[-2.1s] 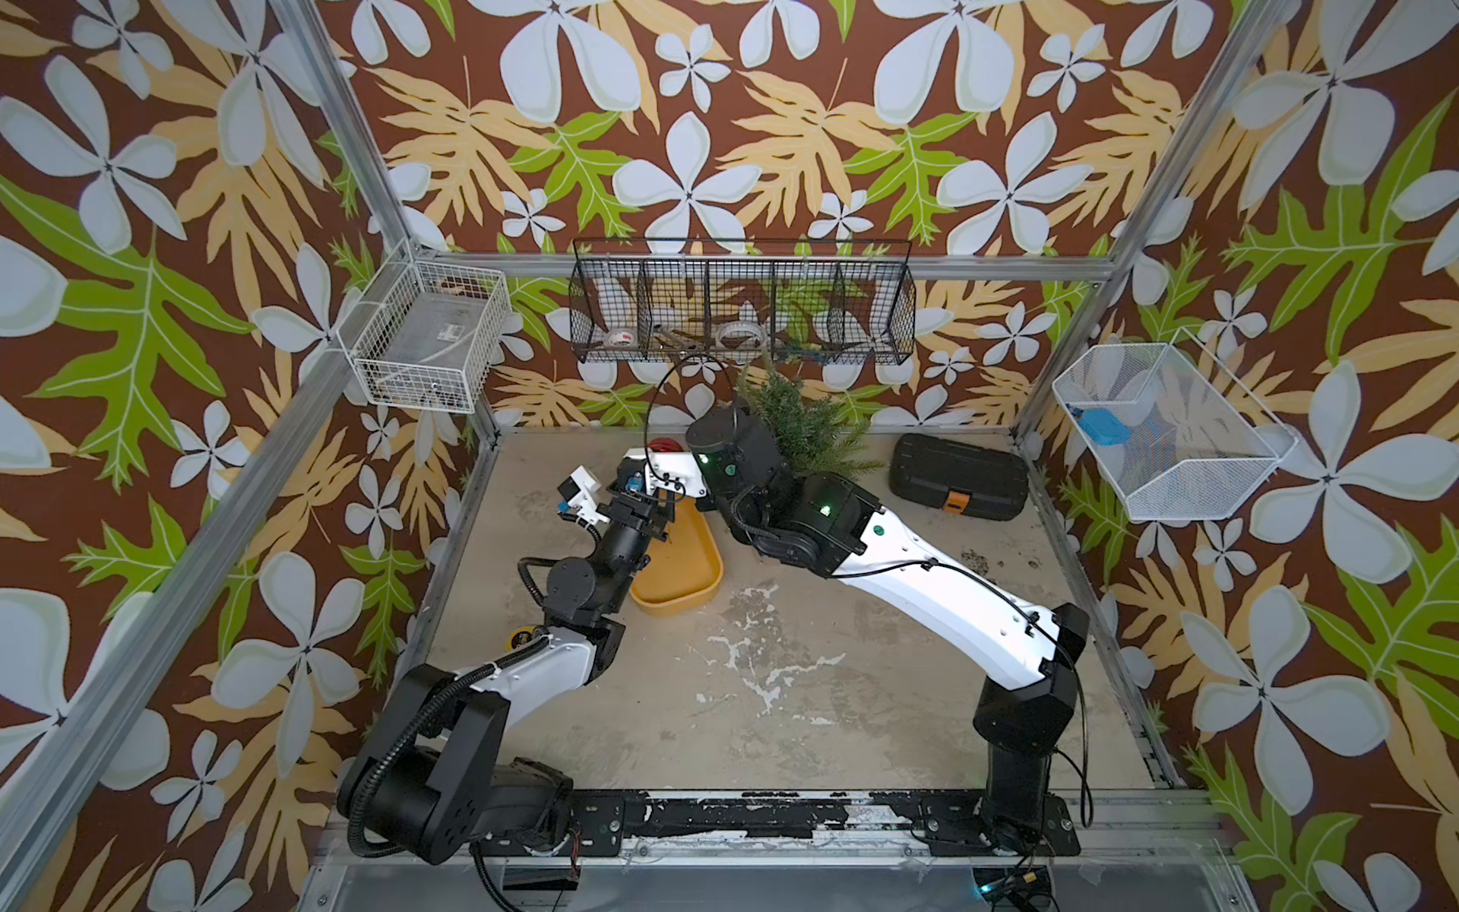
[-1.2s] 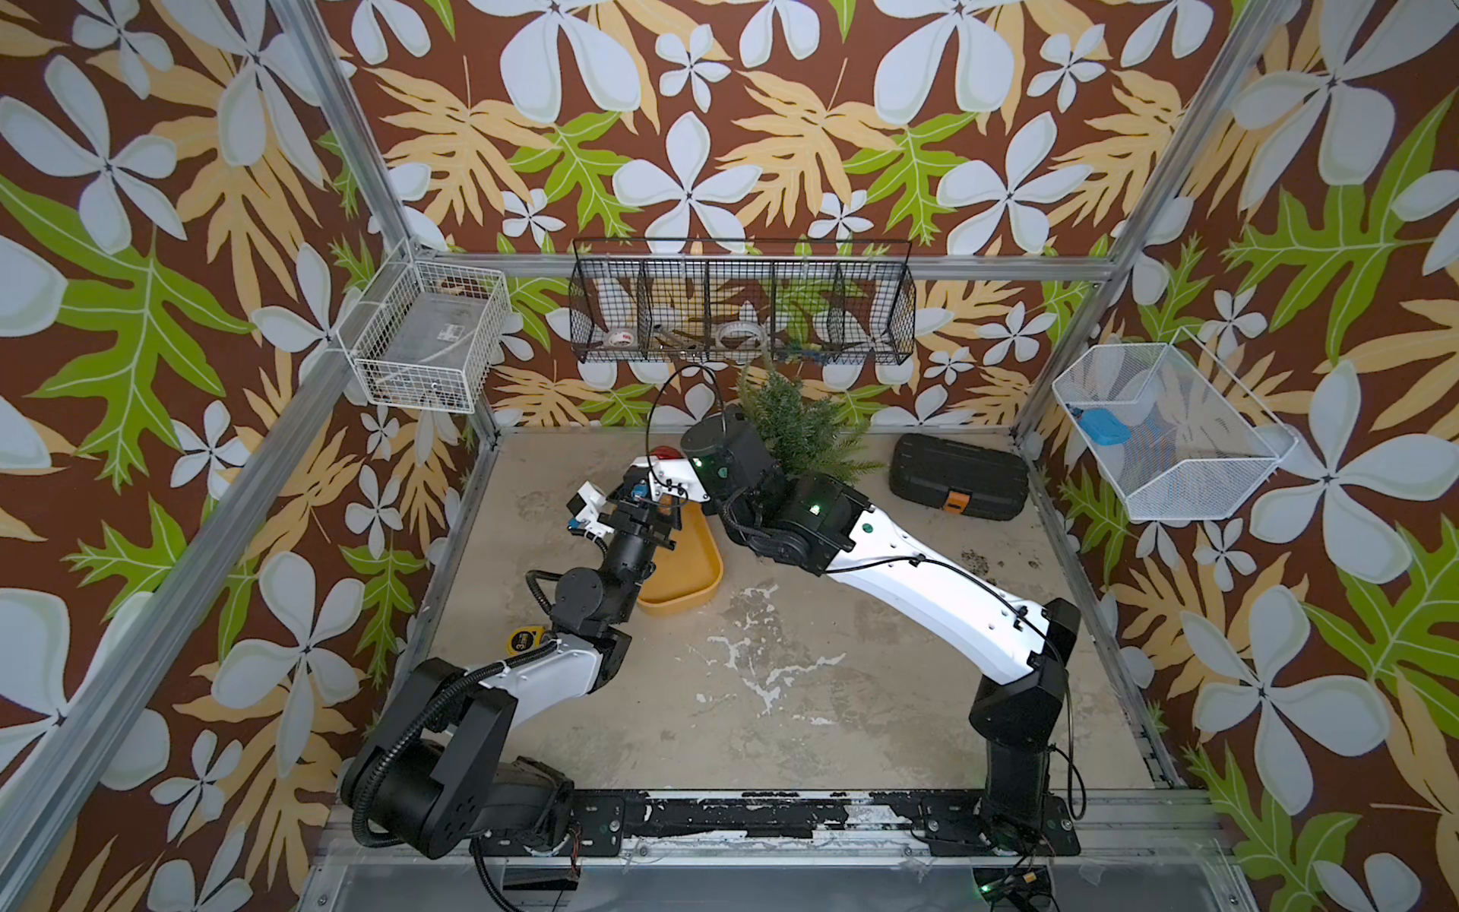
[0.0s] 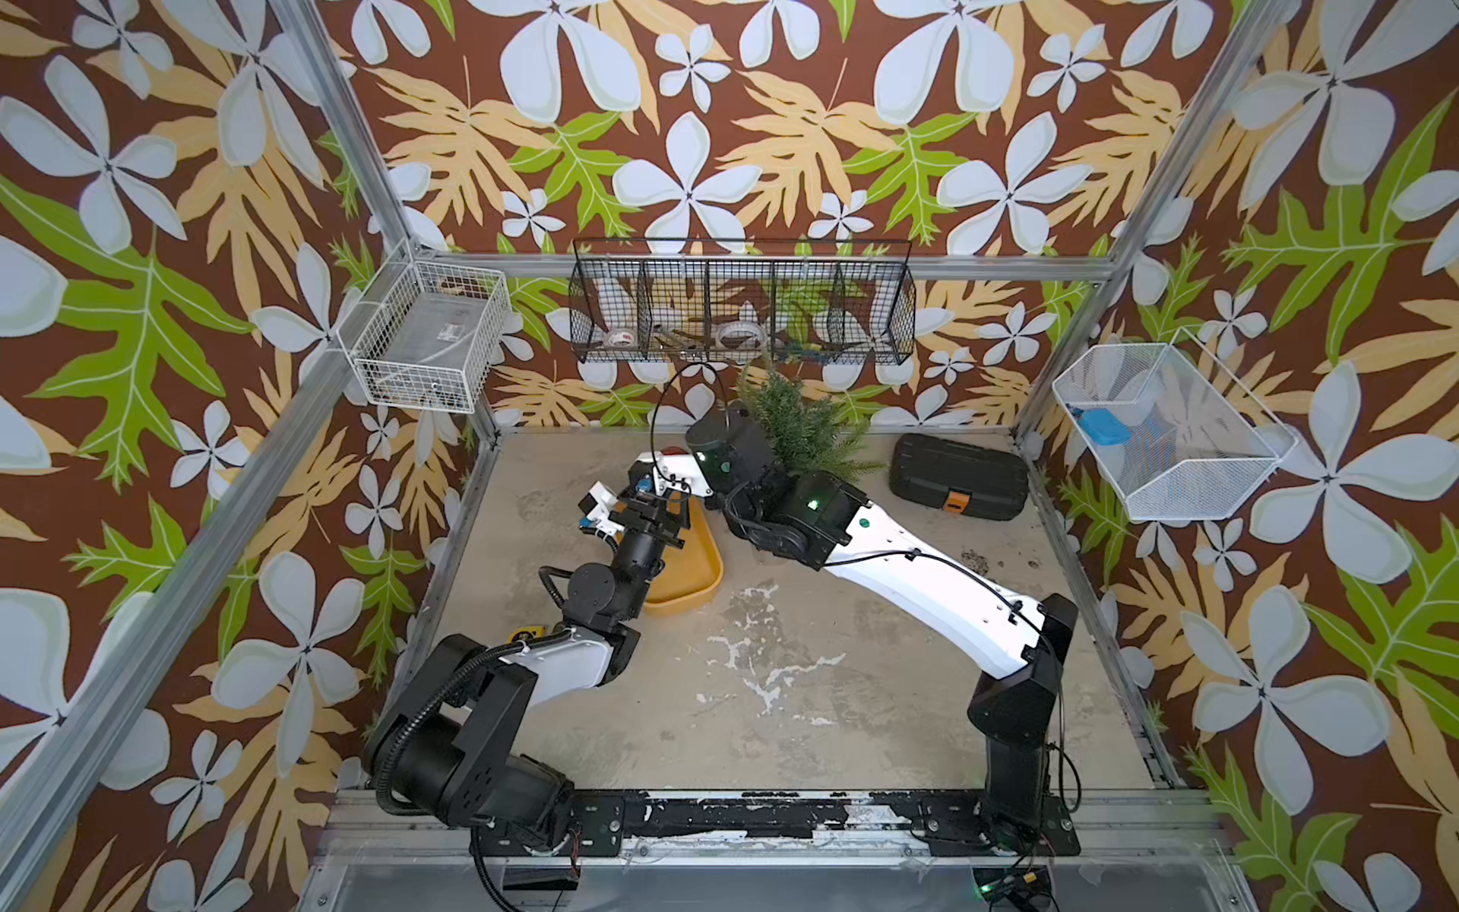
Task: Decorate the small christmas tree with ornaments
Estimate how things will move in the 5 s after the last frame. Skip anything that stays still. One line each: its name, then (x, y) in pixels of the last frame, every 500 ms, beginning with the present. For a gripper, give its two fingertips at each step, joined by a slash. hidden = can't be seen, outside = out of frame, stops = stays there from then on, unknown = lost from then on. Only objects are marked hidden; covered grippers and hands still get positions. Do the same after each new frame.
red ribbed ball ornament: (670, 467) hidden (668, 463) hidden hidden hidden hidden hidden hidden (718, 397) (712, 388)
robot's left gripper: (682, 473)/(665, 460) (682, 474)/(665, 462) (679, 475)/(661, 463) (680, 472)/(663, 460) (686, 469)/(669, 456) (687, 470)/(669, 457) (686, 469)/(668, 457) (682, 428)/(667, 419) (722, 376)/(718, 365) (725, 398)/(723, 385) (718, 392)/(714, 379)
robot's right gripper: (712, 437)/(712, 435) (711, 433)/(711, 431) (704, 436)/(704, 434) (705, 436)/(705, 434) (714, 428)/(714, 427) (717, 427)/(716, 425) (713, 427)/(713, 425) (719, 400)/(720, 398) (771, 362)/(772, 360) (771, 382)/(772, 380) (768, 382)/(768, 380)

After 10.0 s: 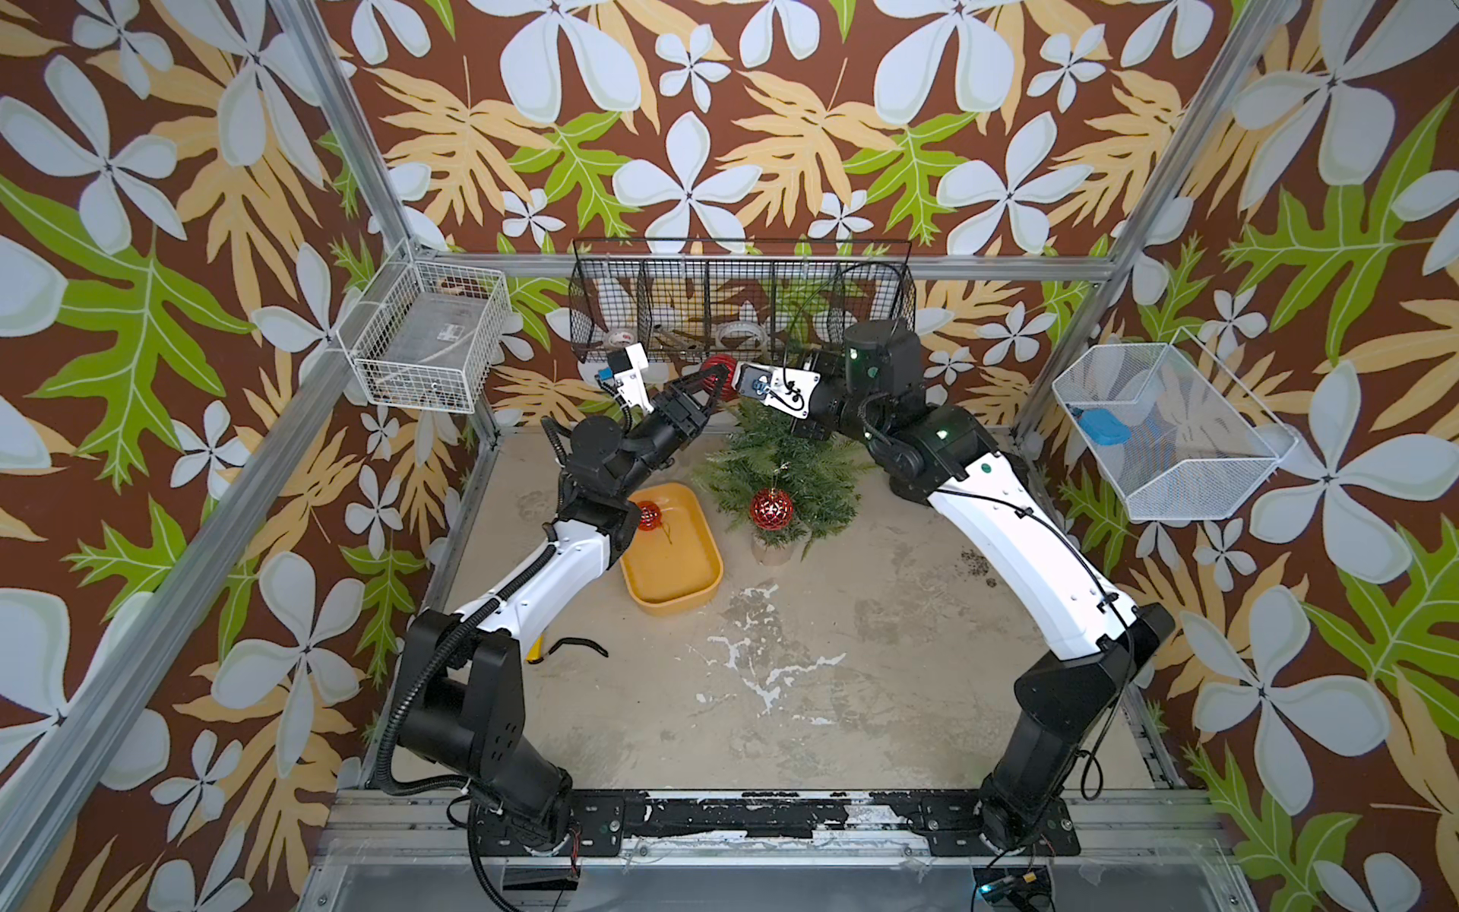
red ribbed ball ornament: (720, 374) (716, 383) (721, 388) (725, 393) (721, 394) (715, 395) (726, 413) (734, 433) stops
robot's left gripper: (718, 379)/(724, 367) (716, 386)/(723, 374) (720, 389)/(727, 376) (729, 396)/(737, 384) (717, 400)/(724, 387) (715, 400)/(723, 387) (715, 411)/(723, 398) (696, 412)/(712, 389) (635, 458)/(678, 440) (631, 535)/(664, 524) (624, 545)/(646, 538)
robot's right gripper: (770, 377)/(771, 375) (771, 382)/(772, 380) (773, 384)/(774, 382) (774, 384)/(775, 382) (771, 385)/(772, 383) (771, 383)/(772, 381) (772, 383)/(782, 352) (782, 371)/(796, 338) (817, 399)/(844, 368) (841, 466)/(869, 438) (846, 478)/(874, 450)

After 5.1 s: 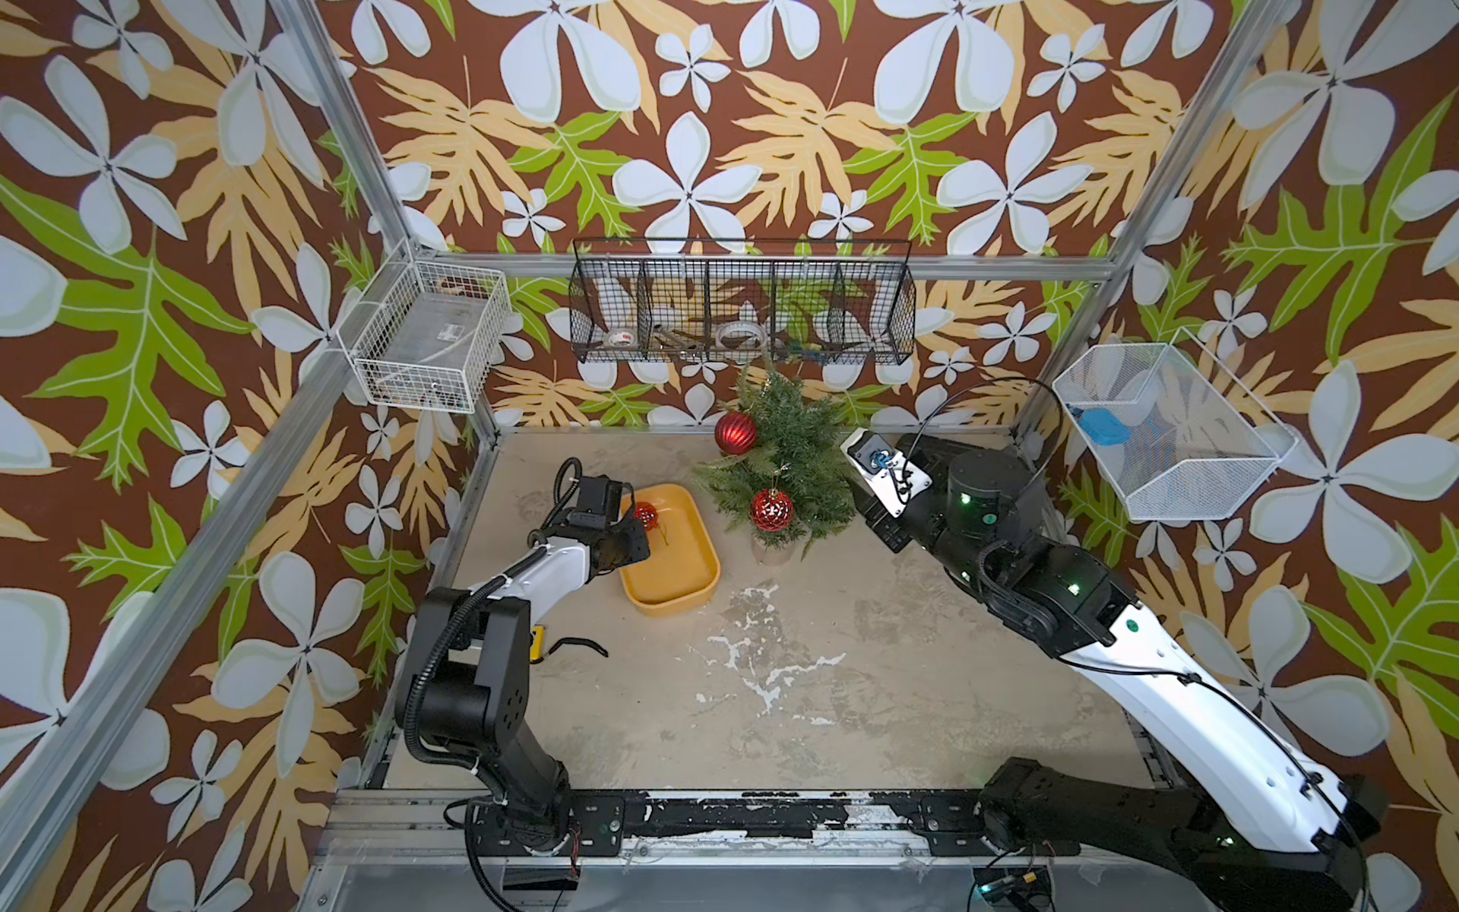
red dotted ball ornament: (643, 515) (638, 520) (652, 534) (712, 606) (761, 655) (778, 657) hidden (773, 679) (771, 682) hidden hidden
yellow plastic tray: (666, 549) (659, 554) (664, 563) (696, 615) (739, 654) (749, 652) stops
robot's left gripper: (625, 548)/(645, 542) (604, 534)/(631, 528) (615, 555)/(622, 554) (640, 608)/(644, 608) (699, 636)/(708, 637) (673, 604)/(705, 605) (636, 574)/(671, 580) (631, 579)/(667, 587) (632, 580)/(668, 588) (633, 579)/(669, 587) (641, 539)/(678, 549)
robot's right gripper: (848, 478)/(876, 450) (854, 488)/(882, 459) (854, 493)/(881, 465) (860, 519)/(886, 494) (864, 567)/(887, 551) (787, 672)/(817, 656) (753, 654)/(792, 646) (750, 662)/(787, 658) (742, 673)/(784, 666) (750, 676)/(782, 668) (792, 631)/(825, 629)

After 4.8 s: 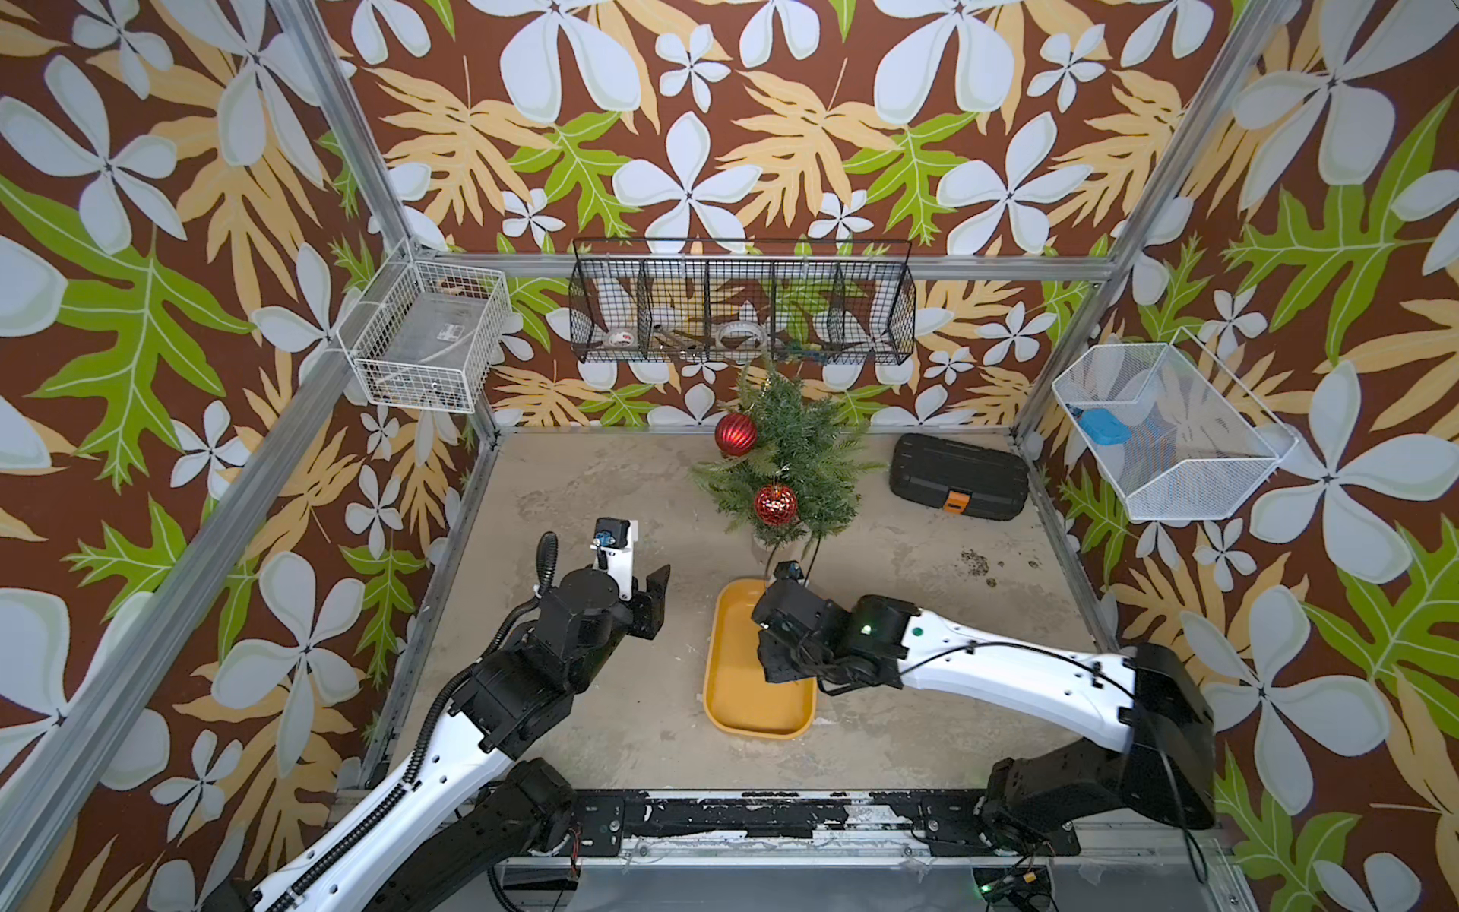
red dotted ball ornament: hidden (900, 556) (953, 406) (948, 351) (943, 353) (938, 367) (940, 370) (929, 398) (931, 432) (922, 446) (919, 450)
robot's left gripper: (632, 562)/(669, 570) (672, 505)/(703, 521) (744, 436)/(773, 465) (838, 383)/(865, 419) (868, 403)/(893, 441) (900, 398)/(918, 423) (902, 411)/(904, 414) (894, 403)/(896, 405) (877, 448)/(879, 450) (874, 460)/(876, 462) (871, 463)/(873, 465)
robot's right gripper: (762, 654)/(795, 648) (874, 547)/(902, 553) (936, 381)/(963, 390) (936, 326)/(955, 331) (931, 330)/(941, 333) (931, 344)/(936, 346) (933, 345)/(939, 347) (922, 373)/(935, 380) (926, 411)/(933, 426) (922, 421)/(923, 437) (919, 424)/(918, 440)

